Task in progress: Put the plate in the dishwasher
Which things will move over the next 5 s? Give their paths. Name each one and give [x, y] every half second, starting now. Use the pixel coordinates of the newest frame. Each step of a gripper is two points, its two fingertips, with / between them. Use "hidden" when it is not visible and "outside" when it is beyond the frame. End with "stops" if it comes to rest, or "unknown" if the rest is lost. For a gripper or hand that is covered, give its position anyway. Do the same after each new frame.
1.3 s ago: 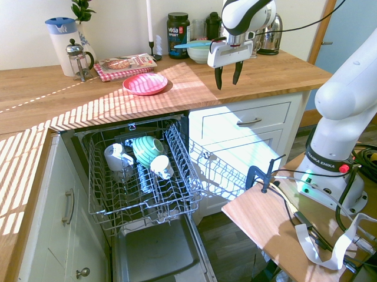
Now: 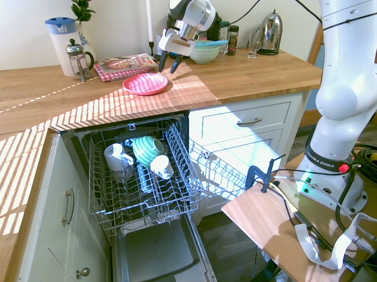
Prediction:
pink plate: [145, 84] [144, 85] [142, 85] [141, 85] [141, 82] [126, 94] [123, 127] [124, 151] [118, 172] [118, 179] [128, 190]
robot gripper: [160, 72]/[171, 73] [159, 76]/[168, 76] [157, 80]/[164, 78] [155, 82]/[160, 78] [152, 73]/[156, 70] [133, 78]/[136, 74] [121, 106]/[123, 102] [117, 147]/[118, 142] [107, 168]/[108, 163] [105, 174]/[106, 169] [108, 185]/[111, 172]

